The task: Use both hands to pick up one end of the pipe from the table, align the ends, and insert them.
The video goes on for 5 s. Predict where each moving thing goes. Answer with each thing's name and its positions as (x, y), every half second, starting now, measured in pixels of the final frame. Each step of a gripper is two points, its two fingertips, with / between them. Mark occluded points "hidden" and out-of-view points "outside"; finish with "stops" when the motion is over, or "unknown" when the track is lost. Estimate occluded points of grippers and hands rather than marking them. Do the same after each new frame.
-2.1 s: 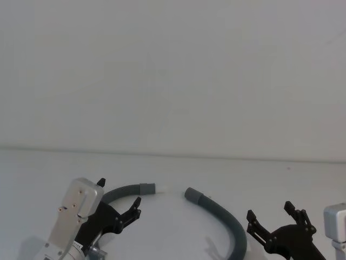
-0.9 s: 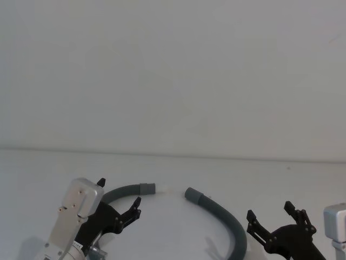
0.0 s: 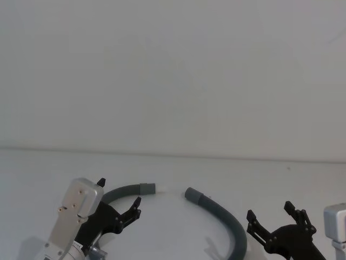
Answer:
robot's left gripper: (106, 180)/(140, 199) (106, 180)/(140, 199) (109, 176)/(141, 195) (110, 169)/(138, 189) (111, 167)/(135, 189) (109, 170)/(130, 192) (108, 170)/(128, 191) (106, 175)/(124, 195) (106, 177)/(125, 196) (108, 179)/(126, 197) (110, 183)/(127, 201)

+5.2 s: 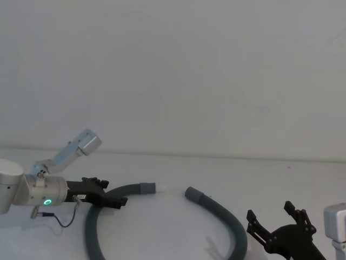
robot's left gripper: (109, 184)/(126, 201) (108, 183)/(125, 199) (110, 184)/(127, 201) (110, 184)/(127, 201) (112, 186)/(126, 201) (115, 190)/(122, 196) (116, 191)/(121, 195) (117, 190)/(122, 195) (121, 189)/(125, 195) stops

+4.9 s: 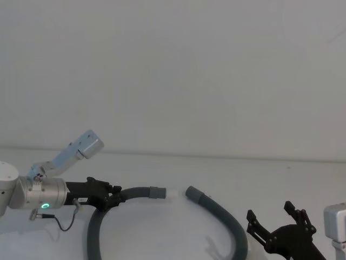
robot's right gripper: (248, 212)/(284, 202) (233, 204)/(268, 190) (211, 193)/(244, 172) (206, 189)/(236, 167) (205, 201)/(234, 182) (206, 214)/(236, 198) (205, 218)/(234, 203) (202, 218)/(231, 204) (204, 215)/(234, 203) (207, 214)/(237, 204) (209, 215)/(237, 205)

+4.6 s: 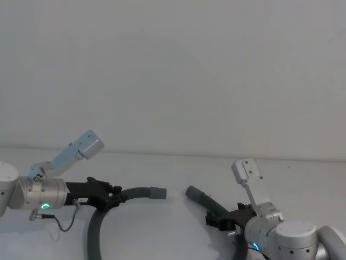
robot's right gripper: (208, 214)/(237, 204) (209, 215)/(237, 205) (210, 216)/(235, 206) (209, 217)/(238, 206) (209, 217)/(237, 206) (210, 216)/(236, 207) (211, 216)/(235, 207) (212, 215)/(233, 208) (214, 215)/(232, 208) (215, 214)/(231, 209) (217, 214)/(229, 209)

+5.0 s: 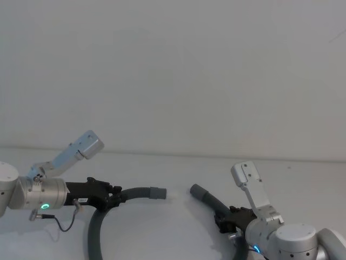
robot's left gripper: (122, 191)/(126, 196) (122, 191)/(126, 196) (122, 191)/(126, 196) (122, 191)/(126, 196) (122, 191)/(126, 196) (122, 191)/(126, 196) (121, 186)/(125, 192) (122, 179)/(126, 186) (128, 173)/(131, 180) (123, 176)/(126, 184) (113, 183)/(116, 191)
robot's right gripper: (217, 214)/(229, 209) (218, 213)/(228, 210) (219, 213)/(228, 210) (219, 213)/(228, 210) (219, 208)/(227, 205) (219, 197)/(227, 194) (221, 199)/(228, 195) (218, 210)/(225, 205) (217, 216)/(224, 209) (221, 218)/(228, 211) (230, 217)/(236, 211)

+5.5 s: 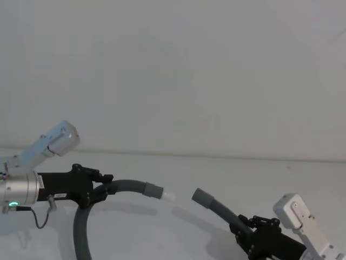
gray corrugated hose: (165, 220) (166, 219) (168, 217) (170, 216) (171, 216) (173, 217) (175, 216) (176, 216) (175, 217) stops
robot's left gripper: (113, 179)/(117, 187) (120, 171)/(124, 179) (123, 172)/(126, 181) (124, 170)/(128, 179) (126, 167)/(130, 177) (127, 169)/(130, 178) (130, 170)/(133, 179) (132, 170)/(135, 179) (130, 169)/(133, 179) stops
robot's right gripper: (230, 226)/(237, 220) (226, 233)/(232, 226) (229, 228)/(235, 221) (232, 225)/(239, 218) (234, 228)/(240, 220) (237, 229)/(243, 221) (239, 228)/(245, 220) (239, 230)/(245, 222) (238, 232)/(243, 224) stops

